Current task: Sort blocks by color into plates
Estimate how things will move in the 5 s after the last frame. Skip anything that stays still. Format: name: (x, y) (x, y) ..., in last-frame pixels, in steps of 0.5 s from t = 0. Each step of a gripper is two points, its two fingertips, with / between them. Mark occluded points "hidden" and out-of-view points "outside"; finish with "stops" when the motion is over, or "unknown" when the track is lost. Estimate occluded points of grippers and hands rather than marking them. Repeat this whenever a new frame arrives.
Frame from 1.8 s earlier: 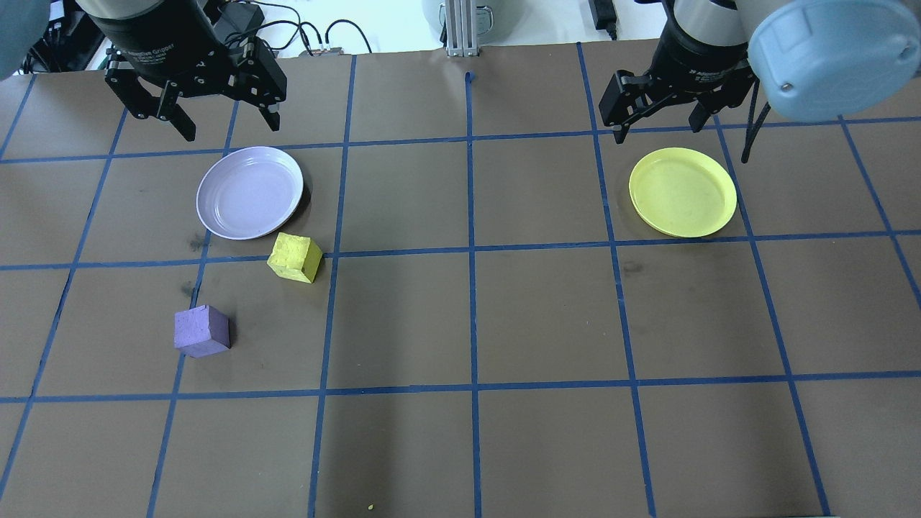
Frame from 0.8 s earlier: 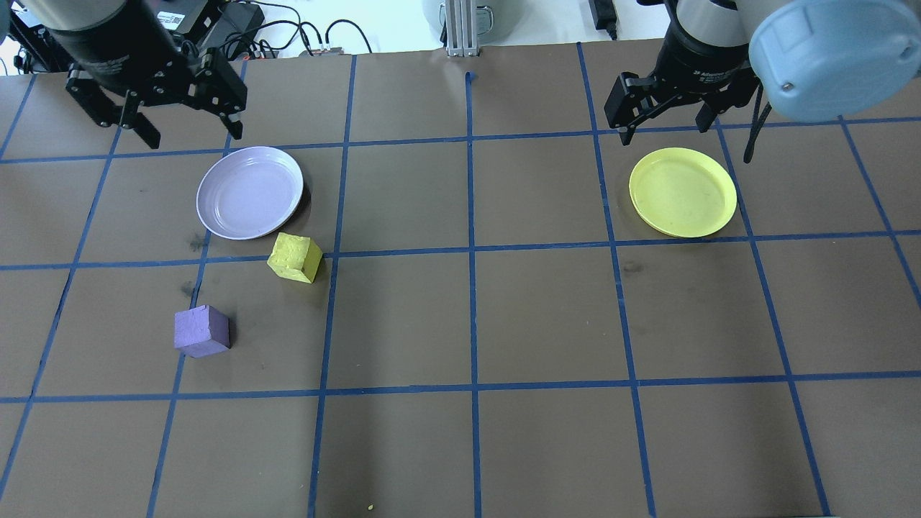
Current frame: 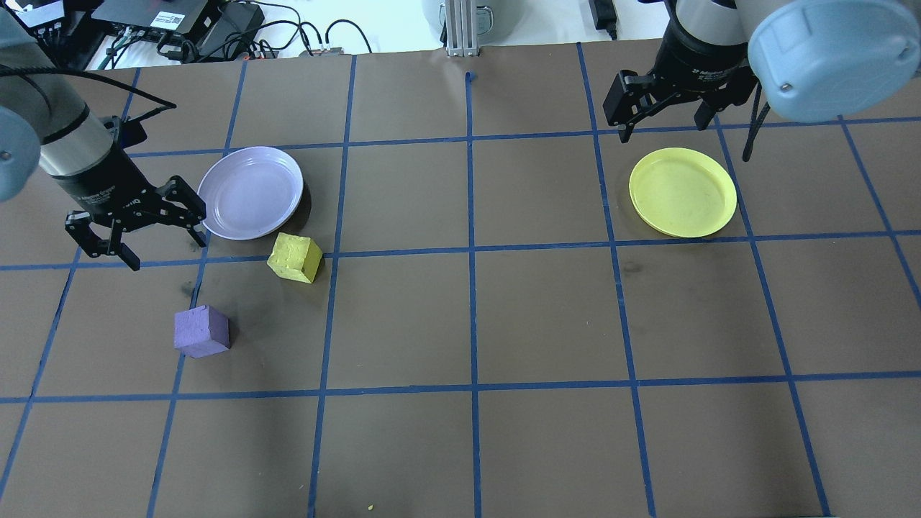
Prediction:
purple block: (202, 331) (202, 331) (202, 331) (202, 331) (202, 331) (200, 332) (193, 324) (170, 278) (182, 201) (197, 176) (218, 171)
robot's left gripper: (130, 267)/(207, 241) (160, 307)/(229, 282) (149, 332)/(218, 309) (152, 336)/(220, 315) (166, 333)/(219, 319) (180, 333)/(213, 324) (178, 327)/(211, 320) (152, 281)/(186, 275) (159, 189)/(191, 186) (187, 170)/(217, 168) (179, 160)/(226, 157)

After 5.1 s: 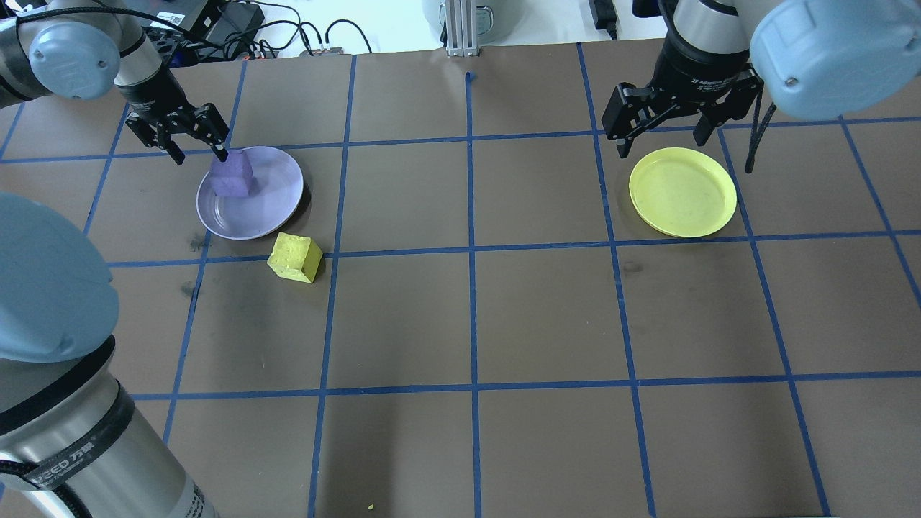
robot's left gripper: (178, 160)/(228, 157) (185, 147)/(237, 144) (226, 174)/(277, 181) (248, 216)/(294, 228) (256, 233)/(303, 242) (257, 243)/(304, 250) (261, 250)/(308, 256) (264, 250)/(309, 255) (258, 248)/(306, 254) (260, 257)/(308, 260) (267, 256)/(310, 259)

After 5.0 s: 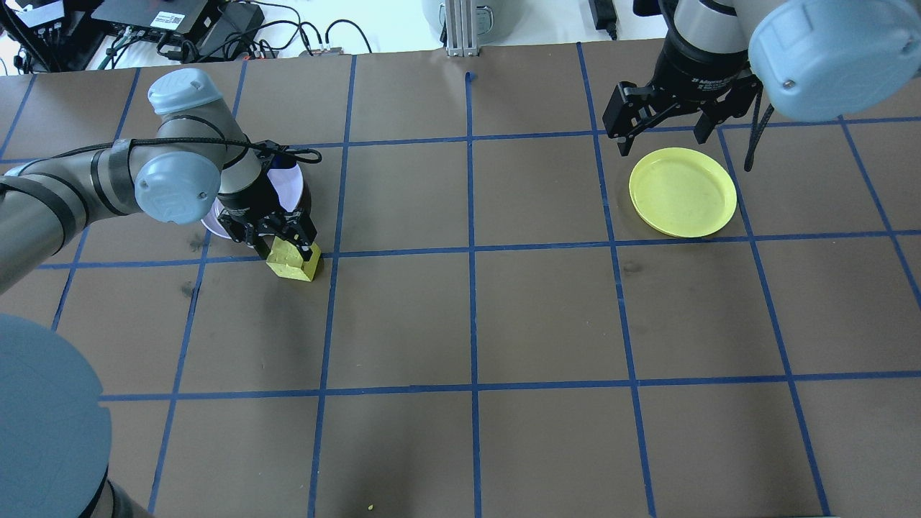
yellow block: (294, 256) (294, 250) (298, 253) (396, 274) (474, 299) (502, 297) stops
robot's left gripper: (267, 256)/(310, 259) (285, 246)/(309, 248) (291, 251)/(311, 250) (396, 276)/(423, 271) (476, 304)/(501, 298) (488, 295)/(528, 287) (475, 287)/(540, 270) (378, 209)/(446, 192) (221, 98)/(308, 90) (158, 48)/(260, 43) (178, 50)/(273, 48)
robot's right gripper: (624, 150)/(697, 138) (624, 149)/(697, 138) (626, 149)/(698, 137) (626, 149)/(699, 137) (629, 148)/(701, 136) (630, 143)/(703, 130) (633, 140)/(705, 124) (627, 139)/(700, 124) (572, 185)/(639, 182) (505, 245)/(565, 243) (481, 280)/(537, 274)

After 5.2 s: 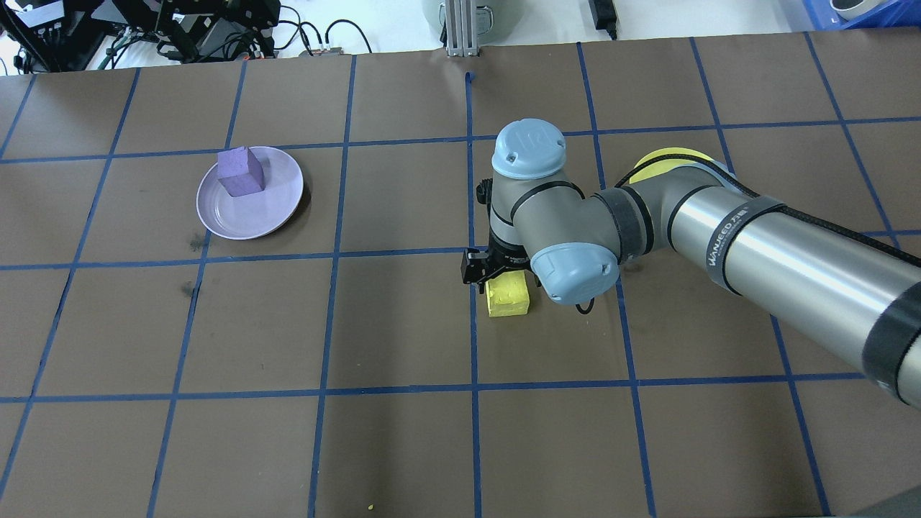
yellow block: (507, 292) (507, 292) (512, 269) (531, 228) (591, 166) (666, 147) (689, 167) (689, 175) stops
robot's left gripper: (185, 52)/(277, 49) (176, 61)/(271, 63) (184, 118)/(276, 121) (189, 139)/(279, 142) (184, 136)/(275, 139) (178, 113)/(271, 117) (190, 135)/(280, 139) (191, 140)/(280, 143) (190, 141)/(280, 144) (175, 158)/(267, 163) (120, 165)/(218, 176)
robot's right gripper: (482, 291)/(537, 284) (476, 304)/(528, 297) (490, 293)/(524, 286) (508, 227)/(542, 220) (571, 160)/(607, 152) (645, 146)/(679, 137) (672, 167)/(705, 159) (666, 175)/(713, 163) (674, 153)/(727, 141) (687, 109)/(756, 108) (634, 107)/(711, 108)

